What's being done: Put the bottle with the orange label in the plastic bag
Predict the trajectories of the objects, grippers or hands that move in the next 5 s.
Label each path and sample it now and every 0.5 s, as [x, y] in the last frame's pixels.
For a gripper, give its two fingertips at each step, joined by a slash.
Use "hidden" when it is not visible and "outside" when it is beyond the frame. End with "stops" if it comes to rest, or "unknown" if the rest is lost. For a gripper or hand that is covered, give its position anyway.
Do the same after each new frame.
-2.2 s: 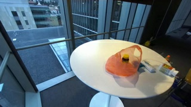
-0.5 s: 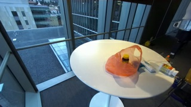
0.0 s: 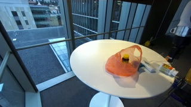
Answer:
white bottle with orange label: [168, 70] [168, 70] [168, 70] [168, 70] [169, 70] [169, 69] [166, 62] [160, 56] [155, 53] [152, 54] [151, 55]
gripper: [176, 59]/[170, 62] [174, 61]/[167, 63] [172, 64]/[165, 67] [171, 66]/[164, 68] [170, 68]/[165, 70] [169, 67]/[165, 69] [166, 60]/[161, 62] [160, 54]/[156, 56] [153, 51]/[150, 53] [150, 53]/[148, 56] [149, 54]/[148, 57]

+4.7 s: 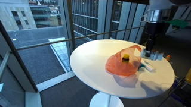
white bottle with orange label: [152, 55] [151, 55] [146, 57] [139, 60] [134, 61] [130, 62] [127, 64] stops
gripper: [150, 54]/[148, 57] [149, 54]/[148, 57] [144, 55]/[142, 58] [137, 58]/[136, 62] [130, 57]/[128, 61] [126, 60]/[124, 64] [125, 62]/[123, 66] [126, 60]/[123, 66] [130, 56]/[127, 62] [140, 51]/[136, 56] [152, 45]/[147, 49]

